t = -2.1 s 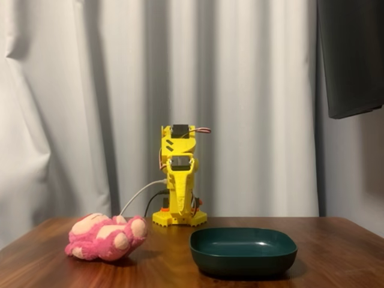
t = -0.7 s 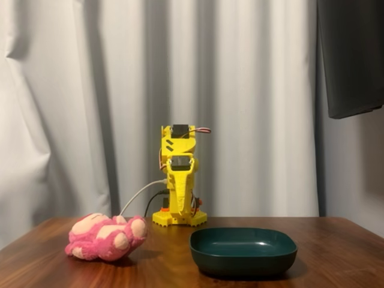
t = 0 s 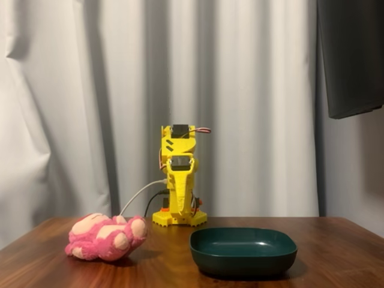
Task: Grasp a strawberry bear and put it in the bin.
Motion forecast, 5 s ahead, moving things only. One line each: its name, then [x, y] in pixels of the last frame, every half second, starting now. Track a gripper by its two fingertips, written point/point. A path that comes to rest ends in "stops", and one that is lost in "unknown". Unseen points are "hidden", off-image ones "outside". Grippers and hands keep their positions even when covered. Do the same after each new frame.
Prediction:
pink plush bear: [106, 238] [106, 238] [106, 238] [106, 238] [106, 238] [106, 238] [106, 238] [106, 238] [106, 238] [106, 239] [133, 211]
yellow robot gripper: [181, 215]/[181, 214] [181, 215]/[181, 214] [181, 215]/[181, 214] [159, 203]/[166, 207] [138, 192]/[152, 200] [116, 181]/[137, 193] [111, 199]/[138, 210] [106, 217]/[139, 227] [89, 229]/[129, 232] [91, 243]/[119, 236] [121, 215]/[139, 209]

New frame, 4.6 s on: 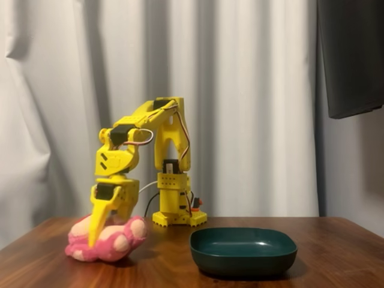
pink plush bear: [106, 239] [140, 204] [173, 168] [208, 159] [232, 172] [235, 208] [240, 239] [245, 240] stops
yellow robot gripper: [91, 246]/[118, 236] [129, 207]/[145, 202] [166, 167]/[172, 168] [206, 155]/[203, 160] [231, 166]/[225, 174] [231, 177]/[229, 193] [225, 177]/[225, 196] [196, 168]/[196, 169] [174, 195]/[175, 194] [174, 209]/[174, 208] [176, 215]/[177, 214]

